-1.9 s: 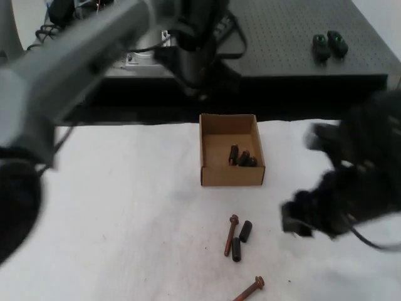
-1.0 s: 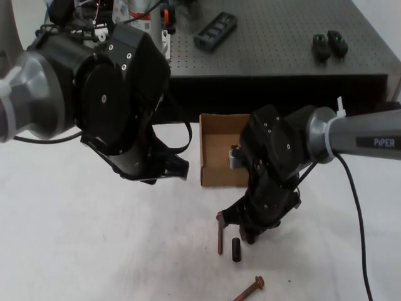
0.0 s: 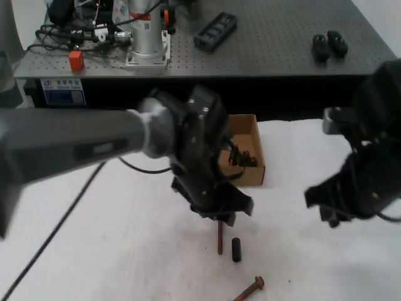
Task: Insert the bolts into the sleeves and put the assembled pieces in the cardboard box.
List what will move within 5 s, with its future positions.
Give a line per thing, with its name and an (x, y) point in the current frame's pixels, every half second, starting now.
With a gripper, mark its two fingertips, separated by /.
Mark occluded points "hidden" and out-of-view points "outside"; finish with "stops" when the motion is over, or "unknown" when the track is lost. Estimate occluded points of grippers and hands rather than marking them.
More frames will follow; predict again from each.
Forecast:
rusty bolt: (220, 233) (219, 233) (222, 210) (241, 120) (245, 121) (248, 121) (251, 122) (250, 124) (250, 126) (254, 133) (278, 99)
black sleeve: (332, 218) (346, 229) (321, 229) (256, 236) (253, 210) (249, 183) (247, 165) (248, 158) (250, 151) (253, 141) (277, 95)
left gripper: (211, 218)/(231, 224) (211, 225)/(226, 231) (222, 204)/(227, 204) (245, 108)/(242, 99) (249, 108)/(245, 99) (252, 109)/(248, 99) (254, 110)/(250, 100) (254, 112)/(250, 102) (254, 113)/(250, 104) (261, 112)/(248, 100) (255, 129)/(243, 118)
right gripper: (325, 218)/(338, 216) (338, 229)/(352, 228) (313, 229)/(325, 226) (251, 237)/(253, 227) (247, 211)/(250, 201) (243, 184)/(247, 175) (242, 165)/(245, 156) (242, 158)/(246, 149) (243, 151)/(247, 141) (247, 141)/(250, 132) (270, 97)/(273, 87)

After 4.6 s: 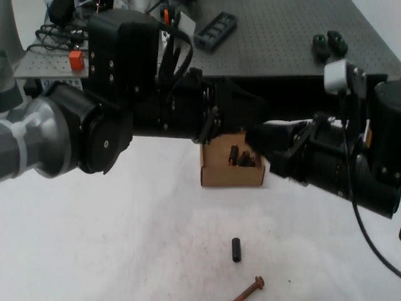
rusty bolt: (256, 135) (283, 90) (235, 144) (219, 152) (207, 159) hidden hidden hidden hidden hidden hidden
black sleeve: (254, 139) (283, 85) (236, 139) (220, 149) (207, 157) hidden hidden hidden hidden hidden hidden
black sleeve: (236, 250) (236, 250) (236, 250) (236, 250) (242, 247) (272, 232) (303, 217) (340, 228) (364, 259) (331, 261) (275, 260)
rusty bolt: (247, 292) (247, 292) (247, 292) (247, 292) (247, 292) (247, 292) (247, 292) (247, 292) (246, 290) (250, 247) (262, 166)
left gripper: (263, 112)/(247, 98) (253, 133)/(242, 122) (221, 181)/(211, 171) (176, 204)/(184, 202) (147, 225)/(168, 229) (178, 238)/(197, 241) (210, 251)/(227, 252) (237, 271)/(252, 275) (248, 289)/(260, 296) (254, 243)/(258, 243) (270, 154)/(266, 145)
right gripper: (247, 139)/(251, 130) (276, 87)/(279, 76) (232, 139)/(240, 139) (234, 185)/(251, 181) (241, 221)/(265, 213) (269, 216)/(289, 211) (298, 212)/(313, 208) (332, 230)/(346, 228) (355, 260)/(370, 258) (324, 263)/(334, 257) (270, 263)/(272, 251)

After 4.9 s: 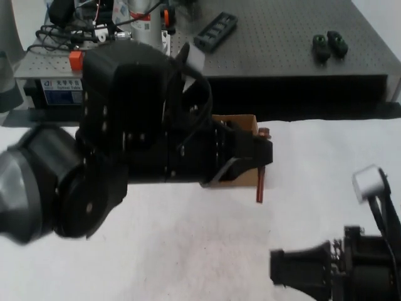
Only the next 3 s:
black sleeve: (278, 268) (264, 227) (276, 196) (281, 170) (257, 166) (233, 161) (214, 157)
rusty bolt: (261, 165) (266, 169) (276, 176) (280, 179) (256, 172) (233, 165) (214, 159)
left gripper: (269, 154)/(265, 145) (274, 156)/(270, 147) (278, 161)/(265, 148) (266, 175)/(249, 160) (190, 220)/(187, 210) (114, 265)/(125, 261) (53, 300)/(75, 300)
right gripper: (273, 271)/(275, 259) (258, 231)/(261, 219) (270, 200)/(273, 189) (279, 172)/(283, 162) (272, 156)/(280, 153) (265, 140)/(278, 144) (259, 127)/(276, 137)

